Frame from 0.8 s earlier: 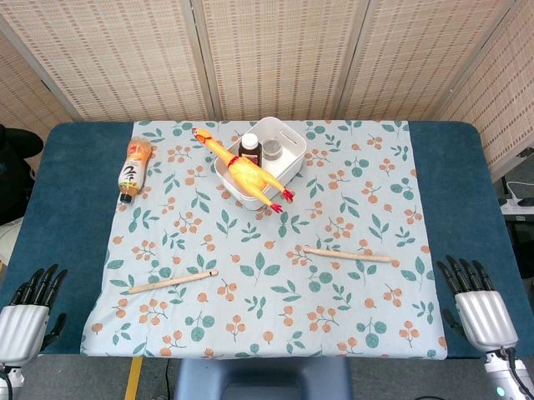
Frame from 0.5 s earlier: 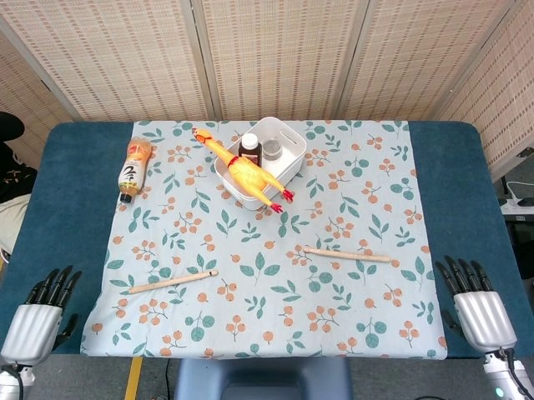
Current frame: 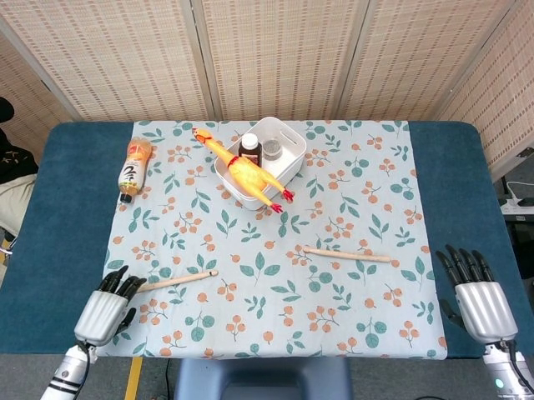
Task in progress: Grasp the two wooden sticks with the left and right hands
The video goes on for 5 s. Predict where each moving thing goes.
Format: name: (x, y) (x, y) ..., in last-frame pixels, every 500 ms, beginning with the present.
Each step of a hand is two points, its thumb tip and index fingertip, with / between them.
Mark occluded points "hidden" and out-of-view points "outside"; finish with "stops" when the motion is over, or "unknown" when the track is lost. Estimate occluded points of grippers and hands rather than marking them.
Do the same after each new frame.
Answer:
wooden stick: (173, 282) (173, 282) (173, 282) (173, 280) (169, 279) (161, 278) (154, 277) (154, 277) (153, 277) (150, 272) (165, 259)
wooden stick: (347, 255) (347, 255) (347, 255) (347, 255) (347, 255) (347, 255) (347, 255) (347, 257) (349, 258) (348, 256) (331, 257)
left robot hand: (133, 309)/(145, 280) (148, 300)/(156, 278) (147, 296)/(152, 277) (147, 291)/(150, 275) (141, 289)/(144, 273) (131, 288)/(134, 273) (125, 288)/(127, 273) (125, 288)/(127, 273) (124, 287)/(126, 272) (122, 284)/(123, 268) (138, 271)/(140, 255)
right robot hand: (441, 300)/(437, 252) (443, 302)/(439, 254) (443, 304)/(438, 255) (442, 304)/(435, 256) (425, 297)/(416, 252) (399, 283)/(391, 247) (378, 269)/(373, 242) (371, 268)/(367, 244) (369, 268)/(366, 247) (370, 268)/(366, 246) (353, 269)/(351, 249)

